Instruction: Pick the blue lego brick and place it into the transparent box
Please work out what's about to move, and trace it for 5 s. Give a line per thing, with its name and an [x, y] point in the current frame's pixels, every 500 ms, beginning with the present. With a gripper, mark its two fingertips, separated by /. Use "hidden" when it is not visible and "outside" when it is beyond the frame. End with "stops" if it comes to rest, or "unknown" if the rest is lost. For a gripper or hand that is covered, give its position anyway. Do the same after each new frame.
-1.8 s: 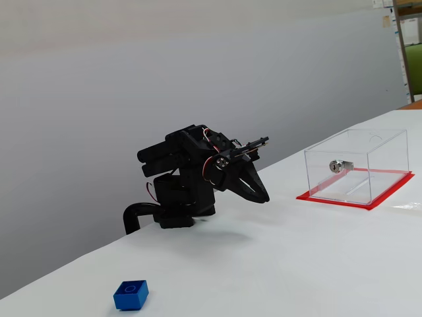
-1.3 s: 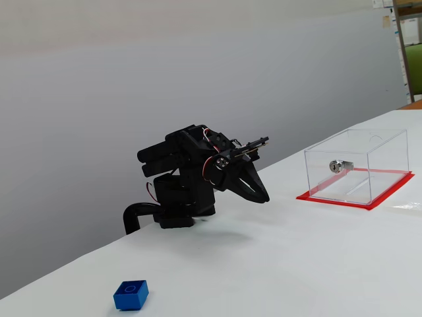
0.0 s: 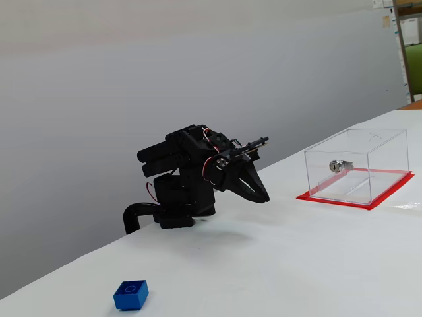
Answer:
black robot gripper: [263, 202]/[268, 200] [263, 202]/[268, 200] [263, 202]/[268, 200] [263, 202]/[268, 200] [263, 202]/[268, 200] [263, 202]/[268, 200] [263, 197]/[269, 195] [264, 184]/[269, 183] [245, 179]/[251, 178] [207, 194]/[212, 194] [165, 215]/[170, 215]

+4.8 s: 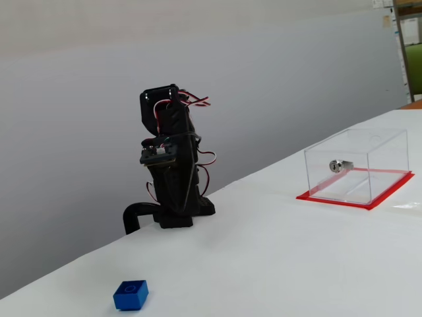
black robot gripper: [177, 211]/[183, 211] [145, 224]/[152, 224] [108, 242]/[125, 241] [83, 260]/[121, 257] [85, 275]/[135, 271] [88, 289]/[147, 284] [91, 295]/[149, 290] [94, 302]/[150, 296] [98, 308]/[152, 301] [108, 308]/[152, 301] [118, 308]/[152, 301]

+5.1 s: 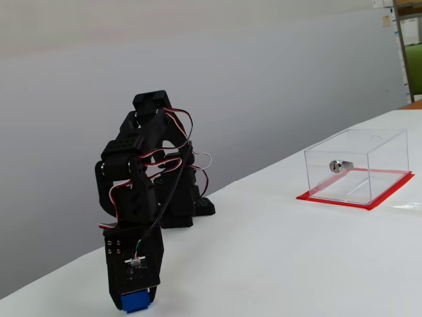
blue lego brick: [135, 298] [139, 276] [142, 240] [212, 92] [303, 52] [330, 66] [339, 87] [348, 107] [359, 136] [372, 167] [377, 180]
black robot gripper: [120, 308]/[152, 301] [122, 288]/[155, 282] [123, 253]/[158, 249] [197, 98]/[229, 102] [305, 53]/[315, 61] [340, 66]/[342, 63] [346, 90]/[350, 86] [353, 113]/[359, 110] [352, 118]/[363, 113] [349, 119]/[366, 112] [348, 119]/[366, 112]

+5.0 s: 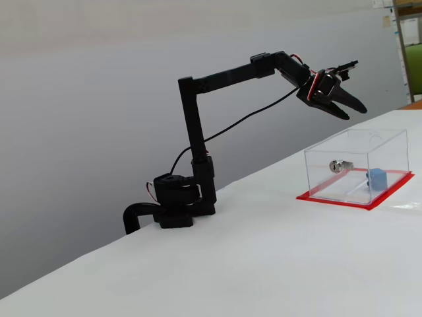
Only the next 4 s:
black robot gripper: [348, 119]/[366, 112] [345, 92]/[347, 90] [325, 69]/[326, 67] [294, 88]/[297, 87] [274, 131]/[277, 130] [272, 181]/[276, 179] [272, 185]/[276, 183] [268, 192]/[273, 191] [265, 200]/[269, 198]

